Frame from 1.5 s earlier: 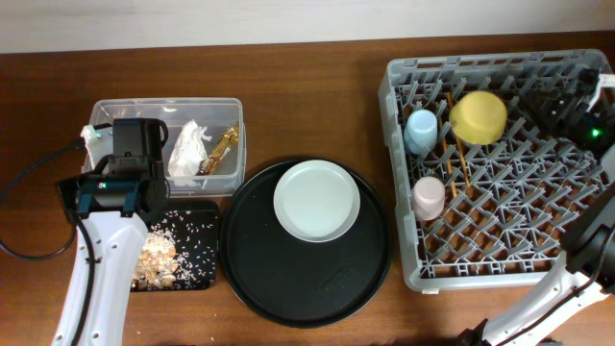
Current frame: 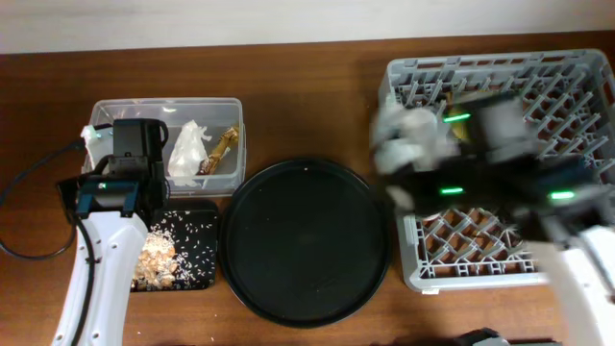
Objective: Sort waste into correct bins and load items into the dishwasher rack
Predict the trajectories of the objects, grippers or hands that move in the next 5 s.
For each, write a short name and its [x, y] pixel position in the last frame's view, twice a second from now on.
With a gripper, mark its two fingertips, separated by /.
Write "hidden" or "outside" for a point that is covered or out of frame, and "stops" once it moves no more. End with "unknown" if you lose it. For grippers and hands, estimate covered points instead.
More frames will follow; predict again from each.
white plate: [411, 139] [431, 148] [450, 156] [468, 164] stops
robot's left gripper: [63, 197]/[119, 180] [63, 197]/[119, 180] [63, 197]/[119, 180] [63, 197]/[119, 180] [63, 197]/[119, 180] [63, 198]/[118, 180] [63, 197]/[118, 180] [63, 197]/[118, 180] [64, 198]/[121, 178] [129, 218]/[183, 207] [160, 221]/[209, 218]
robot's right gripper: [390, 178]/[390, 178] [462, 146]/[462, 146] [461, 144]/[472, 144] [415, 68]/[465, 67] [376, 80]/[428, 70] [503, 283]/[579, 252] [426, 205]/[478, 195] [420, 214]/[469, 206] stops

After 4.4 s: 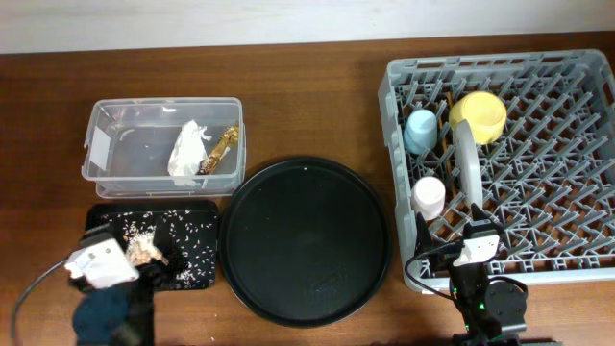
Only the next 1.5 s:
robot's left gripper: [101, 236]/[160, 215] [160, 221]/[208, 216] stops

